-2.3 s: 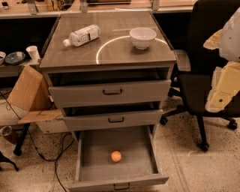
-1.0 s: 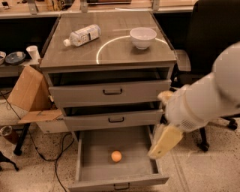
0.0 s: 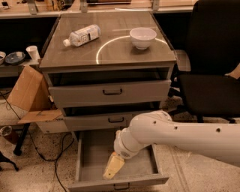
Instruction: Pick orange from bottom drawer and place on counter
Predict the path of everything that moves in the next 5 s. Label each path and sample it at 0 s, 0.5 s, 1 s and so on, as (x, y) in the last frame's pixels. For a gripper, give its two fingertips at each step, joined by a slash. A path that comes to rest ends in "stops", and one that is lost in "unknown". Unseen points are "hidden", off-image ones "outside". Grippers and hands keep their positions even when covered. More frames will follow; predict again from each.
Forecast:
robot gripper with yellow fingers: (117, 132)/(105, 177) (120, 133)/(108, 174) (124, 133)/(111, 171) (127, 133)/(114, 168) (127, 135)/(115, 166) (127, 138)/(115, 166) (125, 140)/(114, 167) (122, 141)/(111, 167) (119, 141)/(108, 168) (115, 143)/(106, 168) (115, 143)/(106, 167)

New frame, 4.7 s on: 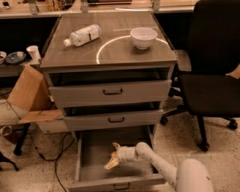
orange: (116, 156) (116, 156) (116, 156) (116, 156) (116, 156) (116, 156) (116, 156) (117, 155) (120, 152) (126, 147) (137, 137)
robot gripper with yellow fingers: (113, 144)/(105, 168) (116, 142)/(107, 165) (121, 138)/(110, 162) (122, 138)/(111, 162) (122, 139)/(111, 163) (120, 141)/(111, 164) (117, 145)/(109, 163) (114, 148)/(110, 159) (117, 146)/(114, 156) (123, 141)/(120, 150) (135, 130)/(131, 140)

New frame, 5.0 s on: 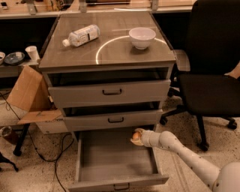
orange: (137, 137) (136, 131) (132, 129) (128, 125) (125, 121) (127, 119) (131, 113) (135, 81) (126, 48) (116, 24) (107, 18)
robot gripper with yellow fingers: (135, 130)/(131, 140) (134, 123)/(130, 135) (129, 121)/(125, 135) (124, 117)/(121, 133) (120, 114)/(118, 131) (122, 111)/(120, 129) (126, 104)/(124, 122) (130, 69)/(128, 91) (119, 34)/(119, 62) (108, 10)/(110, 41) (99, 6)/(100, 35)

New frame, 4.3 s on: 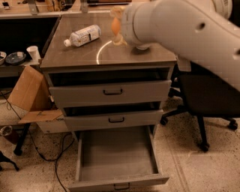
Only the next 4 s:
orange: (120, 26) (110, 20) (101, 14) (92, 11) (87, 15) (88, 24) (89, 30) (91, 41) (99, 37)
robot gripper with yellow fingers: (111, 11)/(113, 43) (102, 7)/(104, 37) (92, 3)/(94, 30) (84, 0)/(86, 27) (78, 1)/(81, 28) (78, 14)/(81, 37) (79, 21)/(83, 42) (78, 19)/(87, 50) (79, 12)/(93, 59)

